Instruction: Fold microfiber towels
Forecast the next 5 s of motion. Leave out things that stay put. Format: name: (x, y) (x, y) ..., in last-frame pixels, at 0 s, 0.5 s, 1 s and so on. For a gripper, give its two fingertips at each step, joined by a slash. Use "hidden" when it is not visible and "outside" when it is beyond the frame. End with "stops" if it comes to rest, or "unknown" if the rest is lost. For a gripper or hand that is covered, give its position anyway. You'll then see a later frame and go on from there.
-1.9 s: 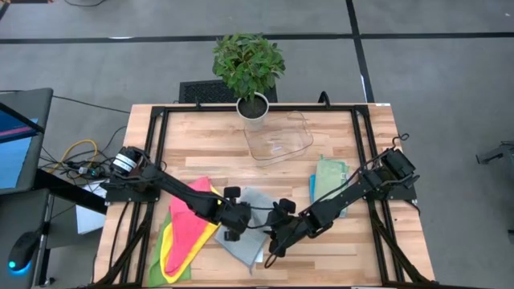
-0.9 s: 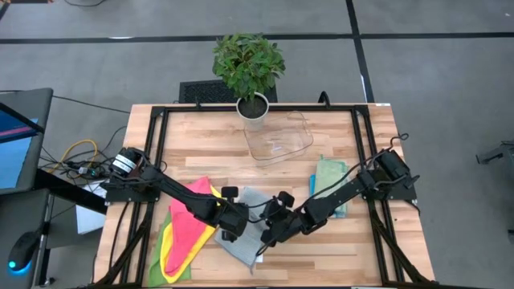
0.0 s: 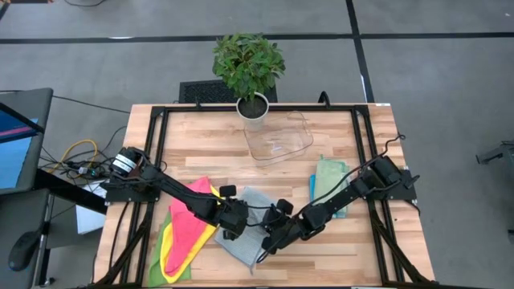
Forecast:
gray microfiber towel: (249, 227) (249, 227) (249, 227) (249, 227) (249, 227) (249, 227) (249, 226) (249, 224) (250, 222) (251, 216) (253, 213)
robot's left gripper: (240, 209)/(240, 215) (232, 204)/(234, 217) (245, 200)/(248, 211) (241, 205)/(243, 211) (234, 205)/(235, 210) (234, 205)/(236, 210) (230, 212)/(231, 217) (226, 213)/(227, 218) (225, 212)/(226, 218) (224, 214)/(224, 220) (219, 207)/(219, 212)
robot's right gripper: (261, 224)/(261, 223) (261, 225)/(261, 224) (262, 228)/(262, 227) (263, 231)/(263, 230) (263, 231)/(263, 230) (252, 249)/(252, 244) (247, 274)/(244, 262) (250, 262)/(248, 251) (250, 249)/(250, 249) (246, 235)/(246, 235) (257, 224)/(257, 224)

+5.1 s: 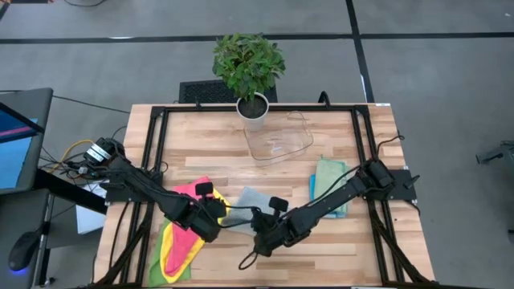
gray microfiber towel: (254, 213) (261, 210) (264, 202) (264, 198) (265, 196) (265, 196) (265, 196) (265, 195) stops
robot's left gripper: (219, 206)/(220, 211) (228, 204)/(229, 209) (236, 207)/(237, 212) (238, 207)/(239, 213) (239, 206)/(240, 212) (247, 215)/(248, 220) (258, 213)/(260, 217) (255, 202)/(257, 205) (249, 192)/(251, 195) (244, 188)/(247, 191) (249, 192)/(251, 195)
robot's right gripper: (259, 223)/(259, 223) (271, 211)/(271, 210) (276, 192)/(276, 192) (275, 182)/(275, 181) (273, 179)/(276, 176) (273, 186)/(279, 177) (284, 209)/(286, 205) (286, 202)/(287, 200) (284, 196)/(286, 194) stops

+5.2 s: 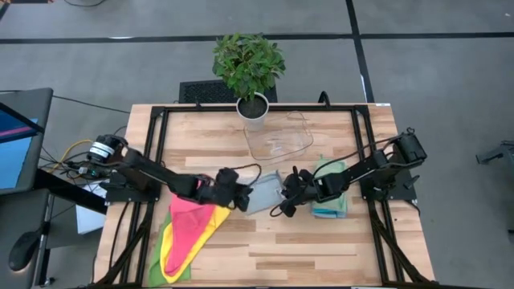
robot's left gripper: (250, 188)/(253, 190) (252, 207)/(252, 207) (251, 210)/(251, 210) (247, 205)/(251, 207) (234, 203)/(245, 202) (237, 202)/(248, 200) (238, 201)/(245, 200) (244, 197)/(245, 197) stops
robot's right gripper: (282, 193)/(284, 191) (282, 193)/(283, 191) (286, 188)/(288, 184) (285, 196)/(291, 189) (282, 189)/(289, 182) (283, 188)/(290, 180) (278, 190)/(285, 183) (279, 187)/(279, 187) (284, 179)/(289, 174) (276, 191)/(285, 182) (278, 189)/(283, 185)

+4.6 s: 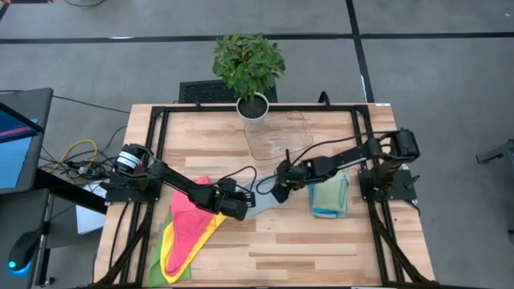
gray microfiber towel: (265, 195) (265, 194) (287, 191) (309, 189) (329, 187) (332, 188) (330, 187) (331, 184) (331, 182) stops
robot's left gripper: (245, 196)/(246, 196) (247, 195)/(247, 195) (255, 198)/(255, 198) (283, 191)/(283, 191) (322, 198)/(322, 198) (331, 199)/(331, 199) (329, 198)/(330, 198) (330, 207)/(336, 204) (334, 196)/(340, 195) (310, 180)/(319, 183) (299, 186)/(307, 191)
robot's right gripper: (276, 191)/(285, 182) (278, 189)/(281, 186) (284, 184)/(284, 184) (308, 178)/(309, 177) (339, 170)/(339, 169) (342, 167)/(342, 166) (337, 164)/(338, 163) (335, 164)/(336, 161) (334, 162)/(339, 151) (338, 193)/(340, 182) (335, 201)/(337, 190)

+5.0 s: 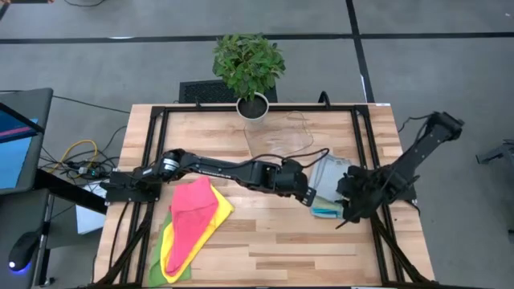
robot's left gripper: (299, 186)/(307, 191) (295, 186)/(303, 191) (291, 193)/(298, 197) (291, 193)/(298, 197) (295, 195)/(302, 200) (228, 200)/(236, 207) (201, 226)/(209, 231) (178, 216)/(185, 222) (173, 211)/(180, 217) (171, 215)/(176, 220) (179, 220)/(179, 220)
robot's right gripper: (335, 201)/(337, 190) (332, 201)/(334, 190) (332, 205)/(334, 193) (333, 206)/(334, 197) (333, 205)/(335, 193) (314, 216)/(315, 203) (293, 219)/(293, 204) (291, 215)/(293, 201) (290, 212)/(292, 198) stops

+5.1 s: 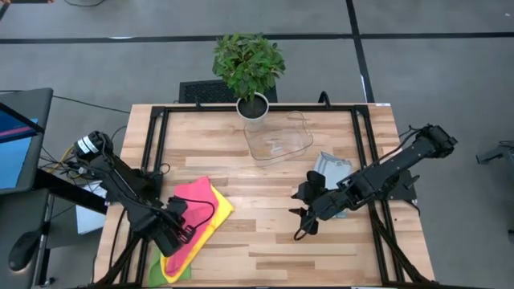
pink microfiber towel: (190, 222) (190, 222) (190, 222) (190, 222) (190, 222) (191, 223) (197, 225) (206, 225) (212, 209) (213, 204) (213, 204)
robot's left gripper: (182, 220)/(182, 220) (180, 211)/(186, 215) (175, 212)/(184, 218) (172, 208)/(180, 214) (178, 215)/(187, 222) (183, 222)/(190, 228) (191, 227)/(191, 227) (223, 205)/(223, 205) (242, 177)/(242, 177) (243, 170)/(243, 170) (243, 170)/(243, 170)
robot's right gripper: (289, 211)/(292, 197) (290, 212)/(292, 199) (290, 212)/(292, 199) (290, 212)/(292, 199) (290, 212)/(293, 199) (290, 212)/(293, 199) (290, 212)/(292, 199) (284, 220)/(285, 206) (271, 221)/(275, 210) (253, 229)/(258, 220) (244, 221)/(251, 214)

